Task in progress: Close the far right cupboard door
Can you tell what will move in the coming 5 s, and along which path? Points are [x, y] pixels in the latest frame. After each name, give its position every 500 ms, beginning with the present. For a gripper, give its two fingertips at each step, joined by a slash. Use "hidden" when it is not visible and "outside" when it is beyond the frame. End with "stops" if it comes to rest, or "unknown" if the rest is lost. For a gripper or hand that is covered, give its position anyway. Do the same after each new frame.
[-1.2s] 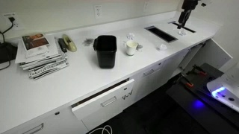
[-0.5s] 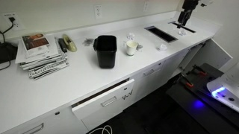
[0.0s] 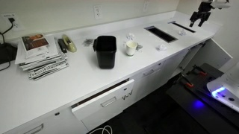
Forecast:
white cupboard door: [206, 65] [206, 65] [206, 65] [206, 65] [206, 65] [206, 65] [206, 65] [204, 64] [198, 63] [192, 61] [189, 60]
gripper: [198, 26]/[191, 27] [216, 31]/[206, 30] [225, 37]/[213, 35] [225, 37]/[213, 35] [235, 40]/[223, 37] outside/[234, 46] [231, 54]/[230, 54] [221, 53]/[221, 53] [211, 49]/[211, 49] [203, 48]/[203, 48] [204, 46]/[204, 46]

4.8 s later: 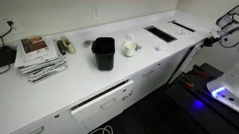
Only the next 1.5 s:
gripper: [201, 47]/[201, 47] [213, 44]/[213, 44] [226, 39]/[226, 39] [228, 37]/[228, 37]

